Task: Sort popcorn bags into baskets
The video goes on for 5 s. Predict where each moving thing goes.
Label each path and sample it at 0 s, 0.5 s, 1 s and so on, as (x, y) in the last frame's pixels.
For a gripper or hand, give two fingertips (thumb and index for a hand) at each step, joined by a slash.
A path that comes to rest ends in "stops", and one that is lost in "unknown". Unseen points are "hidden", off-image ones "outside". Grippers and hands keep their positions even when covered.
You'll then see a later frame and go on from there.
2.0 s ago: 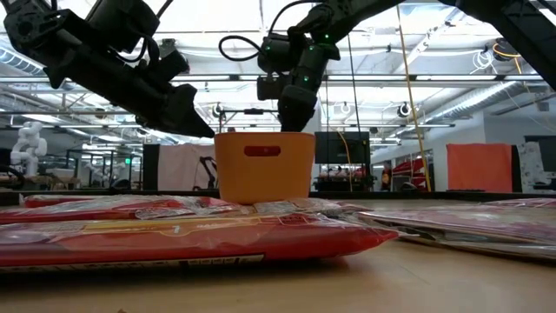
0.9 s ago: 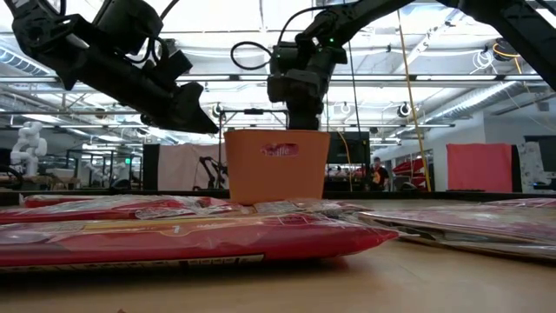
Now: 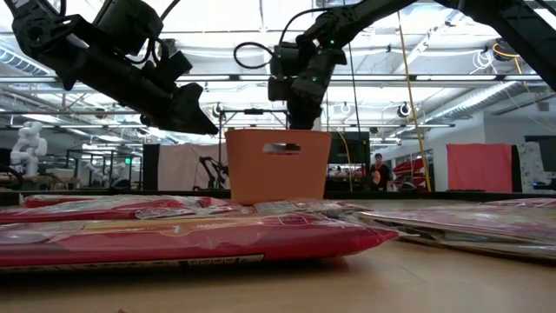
robot's left gripper: (208, 132)/(219, 132) (208, 133)/(218, 133) (208, 132)/(219, 132) (222, 115)/(231, 113) (221, 120)/(230, 118) (230, 115)/(235, 110) (249, 140)/(253, 140) (253, 153)/(261, 157) (251, 147)/(258, 151) (218, 131)/(224, 134) (196, 147)/(201, 148)
robot's right gripper: (289, 146)/(289, 148) (263, 149)/(265, 150) (276, 178)/(277, 178) (280, 192)/(280, 192) (280, 190)/(280, 190) (287, 121)/(287, 121) (319, 101)/(320, 101) (341, 138)/(342, 138) (343, 146)/(343, 146) (328, 157)/(329, 157) (327, 149)/(328, 149)

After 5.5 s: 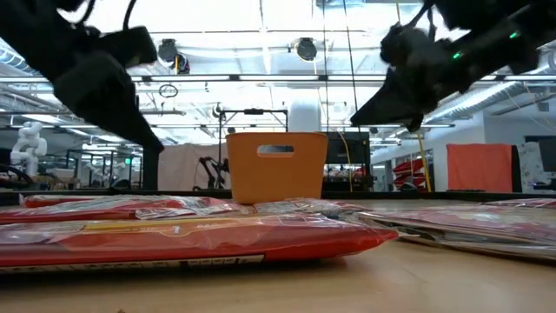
red popcorn bag: (91, 203) (91, 203) (91, 203) (92, 203) (93, 203) (101, 198) (139, 178) (177, 157) (212, 138) (230, 131) (237, 120)
robot's left gripper: (163, 149)/(163, 150) (139, 131)/(132, 135) (78, 148)/(61, 155) (40, 171)/(11, 189) (50, 190)/(21, 216) (52, 202)/(40, 213) (91, 178)/(91, 179) (122, 137)/(122, 137) (187, 70)/(187, 70) (225, 54)/(225, 54) (237, 46)/(239, 46)
robot's right gripper: (353, 121)/(353, 121) (366, 81)/(366, 82) (381, 93)/(380, 94) (387, 88)/(387, 89) (385, 89)/(385, 89) (384, 92)/(383, 92) (365, 83)/(365, 84) (347, 54)/(347, 55) (272, 57)/(274, 60) (250, 116)/(259, 117) (254, 115)/(254, 115)

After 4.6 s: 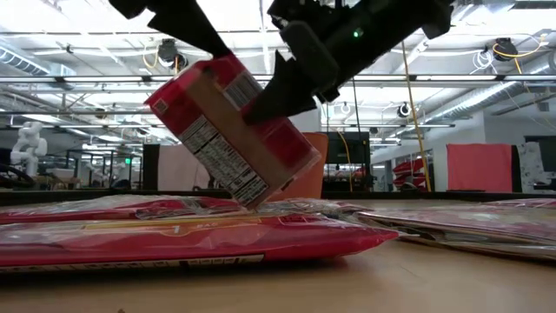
red popcorn bag: (232, 130) (237, 115) (251, 75) (289, 27) (278, 13) (272, 0) (287, 3) (281, 8) (250, 2) hidden hidden
robot's left gripper: (228, 53)/(228, 53) (240, 41)/(242, 40) outside (240, 1)/outside (276, 39)/outside (290, 38)/outside outside outside outside outside outside
robot's right gripper: (249, 121)/(258, 122) (254, 113)/(255, 113) (281, 63)/(280, 62) (339, 12)/(336, 9) outside outside outside outside outside (338, 28)/(344, 46) outside

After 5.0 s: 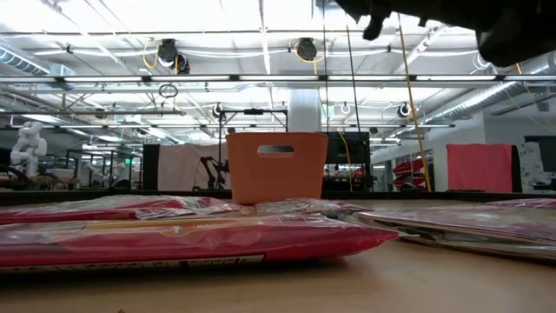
red popcorn bag: hidden hidden hidden hidden hidden hidden (289, 2) (292, 13) (287, 30) (284, 41) (285, 40)
robot's left gripper: outside outside outside outside outside outside (269, 25)/(273, 8) outside (271, 11)/outside (286, 43)/(286, 30) (285, 38)/(285, 34)
robot's right gripper: outside outside outside/(305, 6) outside/(306, 3) outside outside (298, 0)/(298, 2) (291, 28)/(291, 29) (287, 44)/(287, 45) (286, 52)/(286, 53) (287, 54)/(287, 55)

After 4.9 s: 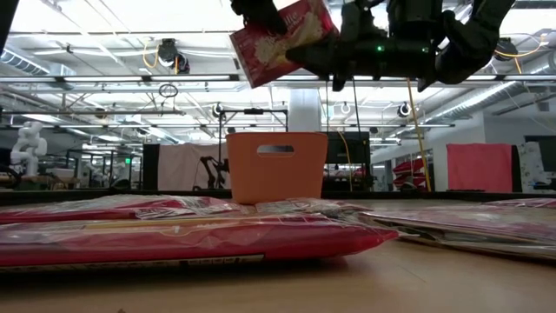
red popcorn bag: (285, 40) (284, 42) (276, 29) (274, 29) (291, 68) (288, 104) (280, 123) (278, 147) (277, 164) (277, 170) hidden
robot's left gripper: (285, 39)/(284, 33) (286, 37)/(285, 35) (273, 18)/(273, 17) (273, 22)/(273, 21) (291, 62)/(291, 62) (288, 101)/(288, 101) (279, 117)/(279, 117) (278, 141)/(278, 141) (279, 154)/(279, 154) (279, 161)/(279, 161) (281, 158)/(282, 161)
robot's right gripper: (287, 54)/(287, 55) (288, 53)/(289, 58) (309, 59)/(314, 72) (339, 63)/(336, 76) (368, 57)/(360, 72) (370, 73)/(364, 85) (370, 73)/(364, 86) (371, 79)/(365, 91) stops

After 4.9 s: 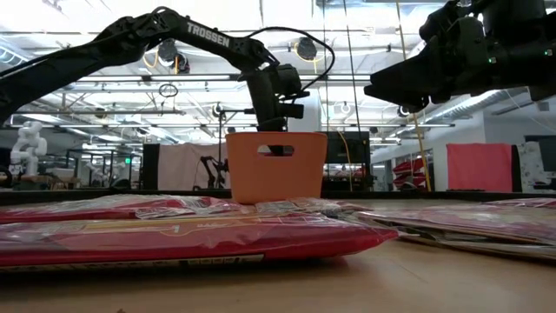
flat black device: hidden hidden (304, 13) (339, 20) (233, 6) (274, 39) hidden hidden hidden hidden hidden
human hand: outside outside (317, 74)/(308, 3) (321, 91)/(281, 119) (263, 43)/(222, 30) (232, 124)/(94, 188) outside outside outside outside outside
robot's left gripper: (281, 159)/(282, 161) (297, 150)/(297, 151) (309, 171)/(309, 172) (306, 170)/(306, 172) (296, 165)/(296, 167) (290, 181)/(289, 183) (287, 167)/(287, 170) (281, 97)/(281, 97) (262, 97)/(260, 97) (257, 124)/(256, 124) (258, 123)/(257, 123)
robot's right gripper: (370, 79)/(365, 90) (370, 79)/(365, 91) (370, 79)/(365, 91) (370, 80)/(365, 92) (371, 79)/(365, 91) (372, 80)/(366, 91) (372, 81)/(366, 92) (373, 89)/(367, 101) (383, 107)/(375, 119) (387, 165)/(366, 165) (362, 216)/(342, 202)

